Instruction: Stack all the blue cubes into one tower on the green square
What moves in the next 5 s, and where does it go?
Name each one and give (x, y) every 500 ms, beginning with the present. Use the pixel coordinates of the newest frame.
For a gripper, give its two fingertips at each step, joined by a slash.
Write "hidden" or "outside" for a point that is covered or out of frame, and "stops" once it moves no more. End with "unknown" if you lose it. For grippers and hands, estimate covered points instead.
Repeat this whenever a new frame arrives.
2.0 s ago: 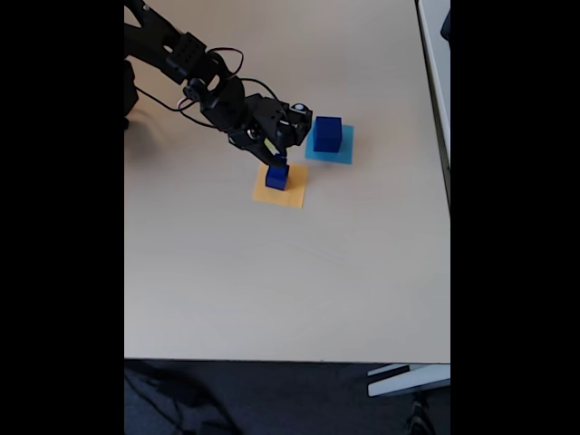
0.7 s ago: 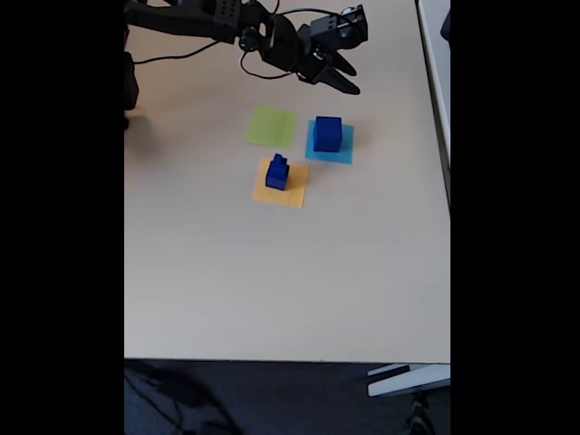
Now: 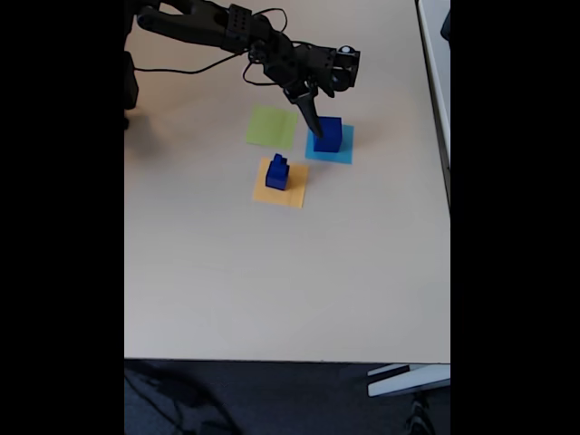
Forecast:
large blue cube: (327, 134) (327, 134) (327, 134) (327, 134) (327, 133) (327, 132) (327, 132) (327, 131) (328, 129) (326, 128) (317, 110)
gripper: (335, 96)/(328, 138) (347, 101)/(342, 146) (344, 102)/(339, 144) (338, 106)/(331, 148) (336, 108)/(329, 148) (337, 110)/(331, 145) (338, 112)/(333, 140) (337, 113)/(330, 141) (335, 115)/(330, 136) (332, 112)/(329, 132) (325, 97)/(320, 117)

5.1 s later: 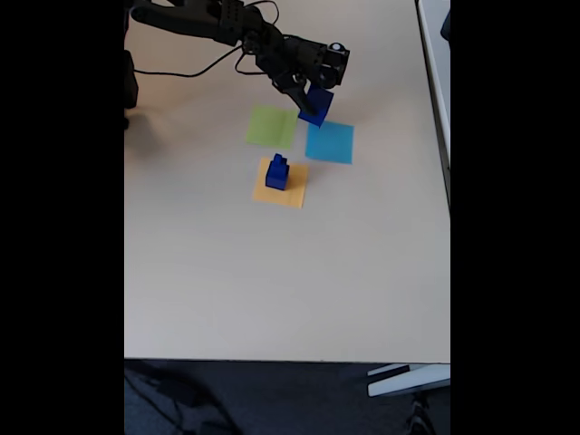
large blue cube: (315, 106) (302, 101) (292, 110) (284, 114) (278, 116) (275, 115) (274, 115) (275, 114) (273, 117) stops
gripper: (324, 92)/(319, 112) (310, 88)/(305, 108) (299, 100)/(293, 120) (288, 96)/(282, 116) (284, 102)/(279, 122) (279, 104)/(274, 123) (277, 104)/(273, 123) (275, 107)/(272, 126) (273, 110)/(268, 136) (275, 107)/(271, 137) (278, 105)/(274, 133)

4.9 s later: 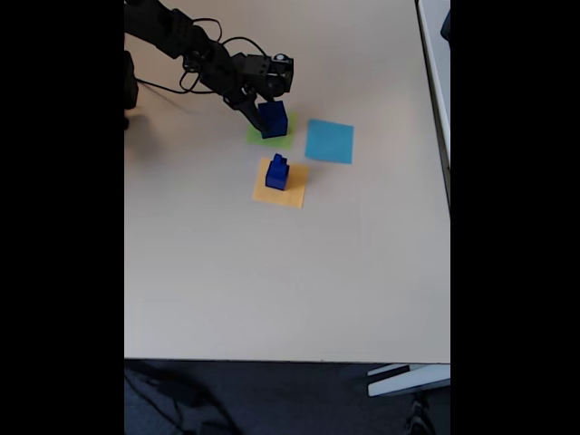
gripper: (277, 106)/(273, 133) (281, 102)/(277, 128) (283, 102)/(277, 128) (287, 104)/(281, 127) (288, 103)/(281, 126) (291, 106)/(282, 129) (290, 109)/(280, 133) (292, 111)/(282, 136) (307, 97)/(303, 110) (299, 70)/(299, 70) (302, 78)/(302, 78)

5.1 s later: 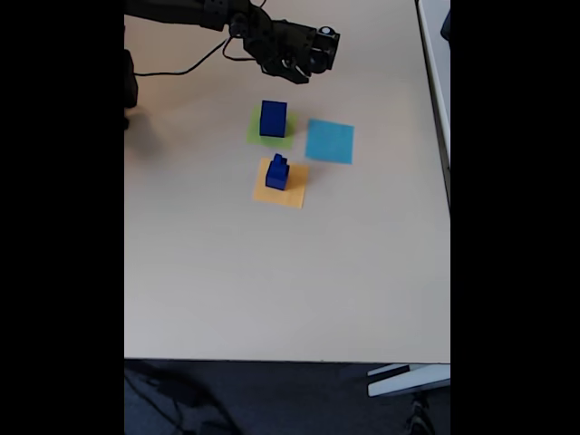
gripper: (312, 78)/(311, 80) (318, 99)/(313, 121) (305, 123)/(298, 147) (305, 118)/(301, 143) (307, 114)/(305, 138) (300, 126)/(296, 149) (295, 136)/(290, 158) (288, 145)/(283, 166) (286, 147)/(282, 165) stops

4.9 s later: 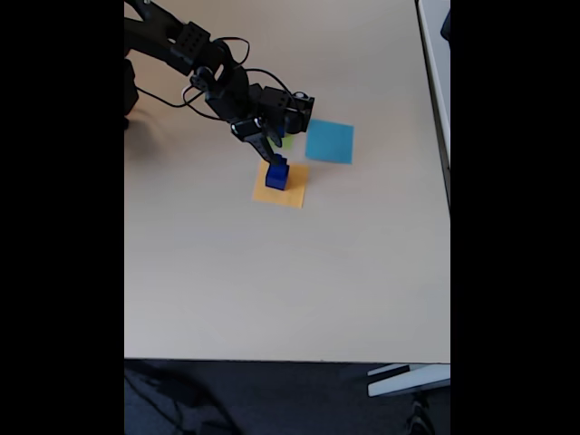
tiny blue cube: (278, 159) (278, 159) (278, 159) (278, 158) (278, 158) (278, 158) (278, 158) (278, 158) (278, 156) (280, 154) (281, 129)
gripper: (284, 149)/(280, 163) (283, 150)/(280, 162) (283, 151)/(280, 160) (279, 154)/(277, 161) (279, 154)/(277, 162) (280, 153)/(278, 162) (281, 153)/(278, 162) (280, 154)/(278, 162) (281, 154)/(281, 157) (282, 153)/(282, 156) (291, 124)/(290, 126)

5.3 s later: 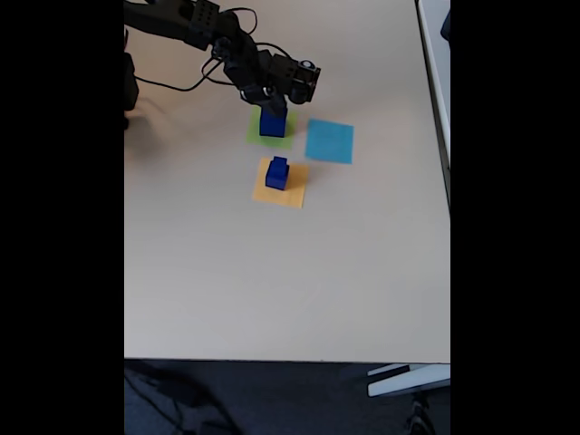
gripper: (287, 111)/(286, 113) (284, 110)/(283, 112) (280, 110)/(279, 112) (278, 110)/(278, 113) (279, 110)/(275, 127) (313, 87)/(310, 110) (303, 132)/(299, 154) (298, 148)/(295, 169) (289, 155)/(285, 174) (287, 157)/(284, 170) (286, 156)/(285, 164)

